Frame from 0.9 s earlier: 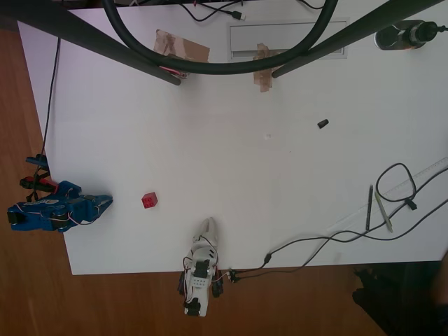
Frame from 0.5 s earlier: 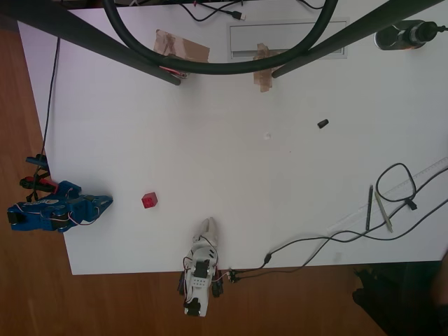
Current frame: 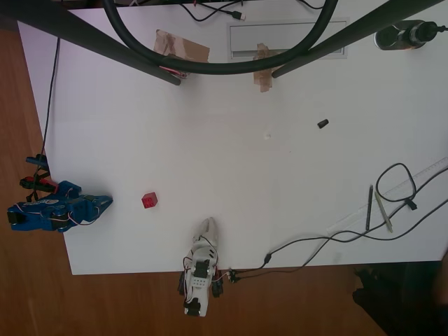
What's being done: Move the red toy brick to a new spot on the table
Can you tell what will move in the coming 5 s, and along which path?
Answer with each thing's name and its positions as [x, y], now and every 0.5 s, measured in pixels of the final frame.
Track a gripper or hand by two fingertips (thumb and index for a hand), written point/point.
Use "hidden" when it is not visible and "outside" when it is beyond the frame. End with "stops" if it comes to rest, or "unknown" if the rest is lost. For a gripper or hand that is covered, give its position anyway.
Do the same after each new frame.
red toy brick: [149, 200] [149, 200] [149, 200] [149, 200] [149, 200] [149, 200] [149, 200] [149, 216] [144, 232] [119, 247] [95, 263]
human hand: outside outside outside outside outside outside outside outside [86, 5]/[96, 13] [54, 23]/[67, 30] [23, 41]/[38, 47]
gripper: [114, 199]/[114, 199] [114, 199]/[114, 199] [114, 199]/[114, 199] [123, 202]/[123, 201] [147, 214]/[146, 203] [150, 211]/[148, 197] [155, 211]/[153, 196] [153, 206]/[152, 199] [150, 254]/[153, 248] [98, 285]/[104, 282] [80, 279]/[87, 277]

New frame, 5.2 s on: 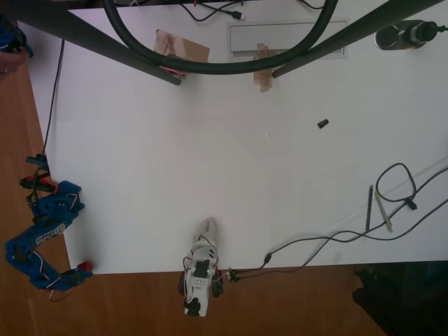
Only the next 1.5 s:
human hand: [10, 48]/[27, 54] [13, 28]/[28, 34] [21, 17]/[38, 25] outside
gripper: [79, 278]/[86, 277] [71, 273]/[84, 268] [114, 269]/[119, 261] [115, 204]/[115, 204]

